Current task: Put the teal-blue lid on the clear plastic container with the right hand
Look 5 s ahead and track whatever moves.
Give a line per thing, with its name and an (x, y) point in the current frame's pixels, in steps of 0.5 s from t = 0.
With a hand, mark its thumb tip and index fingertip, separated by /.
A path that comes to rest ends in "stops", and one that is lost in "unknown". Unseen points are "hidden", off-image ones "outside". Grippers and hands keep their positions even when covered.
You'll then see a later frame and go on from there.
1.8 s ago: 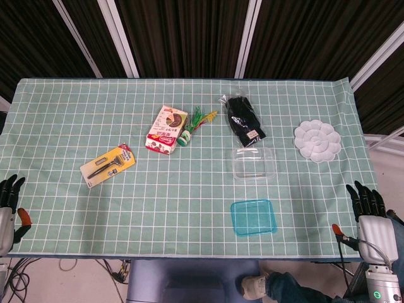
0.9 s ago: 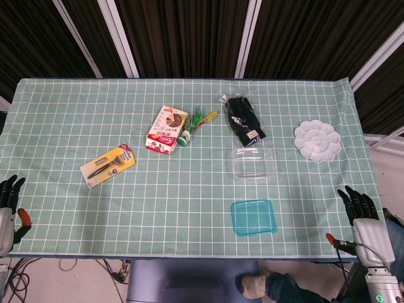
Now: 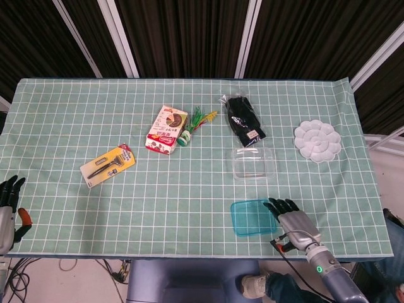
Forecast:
right robot hand: (276, 245)/(263, 203) (260, 242)/(247, 201) (258, 240)/(246, 199) (255, 239)/(244, 198) (254, 239)/(243, 198) (256, 239)/(245, 199) (257, 239)/(245, 199) (256, 239)/(245, 199) (255, 238)/(245, 198) (254, 236)/(245, 195) (254, 235)/(247, 192)

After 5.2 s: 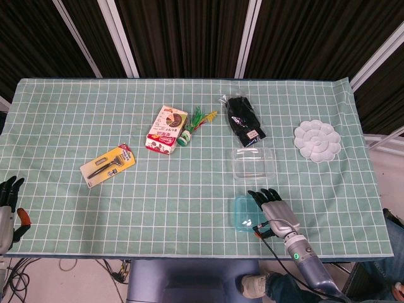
teal-blue lid: (257, 213) (258, 200) (252, 179) (255, 162) stops
left robot hand: (19, 209)/(24, 179) (20, 209)/(24, 179) (15, 207)/(18, 176) (6, 206)/(7, 176) stops
right robot hand: (256, 235)/(248, 191) (258, 222)/(250, 177) (254, 199)/(242, 155) (256, 180)/(246, 140) stops

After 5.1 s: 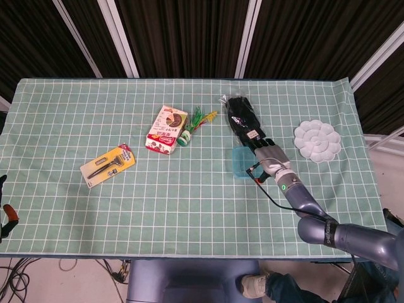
right robot hand: (255, 181)/(244, 141) (254, 173)/(244, 135) (242, 154)/(238, 141) (237, 152)/(235, 145) (238, 152)/(237, 148) (242, 151)/(241, 148) (243, 151)/(243, 148) (254, 143)/(252, 138) (264, 148)/(265, 144) (266, 150)/(267, 147) (266, 152)/(267, 148)

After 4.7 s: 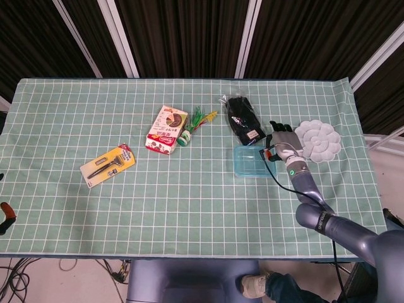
right robot hand: (266, 151)/(268, 148) (266, 152)/(267, 149) (266, 153)/(268, 150) (264, 151)/(264, 148) (264, 159)/(265, 156) (266, 174)/(267, 170) (264, 177)/(264, 174) (263, 177)/(263, 174) (263, 179)/(263, 175) (261, 179)/(261, 175) (259, 177)/(259, 174)

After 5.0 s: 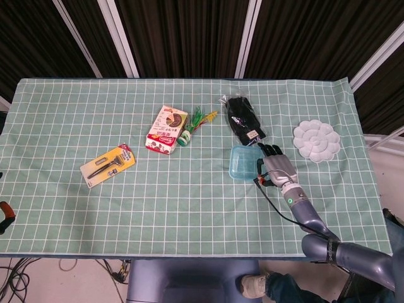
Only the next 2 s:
left robot hand: (1, 202)/(2, 173) (1, 202)/(2, 173) (4, 202)/(5, 173) (6, 204)/(8, 173) (10, 206)/(13, 175)
right robot hand: (259, 177)/(259, 174) (260, 176)/(260, 173) (270, 162)/(269, 134) (298, 182)/(302, 145) (325, 217)/(331, 179)

